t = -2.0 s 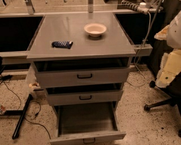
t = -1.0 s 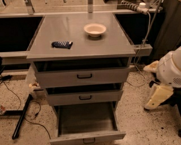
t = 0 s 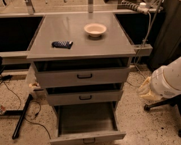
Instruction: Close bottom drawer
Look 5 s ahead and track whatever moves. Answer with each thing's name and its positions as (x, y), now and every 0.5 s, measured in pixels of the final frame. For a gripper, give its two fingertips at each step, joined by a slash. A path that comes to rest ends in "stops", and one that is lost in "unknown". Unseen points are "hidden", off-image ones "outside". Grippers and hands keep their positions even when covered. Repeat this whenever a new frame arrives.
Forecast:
robot gripper with yellow fingers: (137, 91)/(139, 95) (131, 98)/(132, 102) (125, 104)/(126, 107) (124, 107)/(125, 110) (122, 111)/(122, 114) (119, 115)/(119, 117) (115, 121)/(116, 123) (114, 124)/(115, 126) (113, 127)/(114, 130) (111, 133)/(111, 135) (107, 138)/(108, 141)

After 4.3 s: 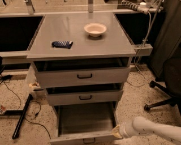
gray drawer with black handle: (87, 124) (87, 124) (87, 124) (87, 124) (87, 124) (87, 124) (87, 120) (86, 114) (86, 109) (86, 107) (86, 106)
robot gripper with yellow fingers: (112, 131)/(113, 134) (109, 137)/(109, 139) (105, 140)/(106, 143) (103, 142)/(104, 144) (103, 142)/(104, 144) (104, 140)/(104, 144) (104, 131)/(103, 144) (102, 124)/(101, 141) (98, 120)/(97, 131) (101, 115)/(100, 119) (102, 110)/(100, 120)

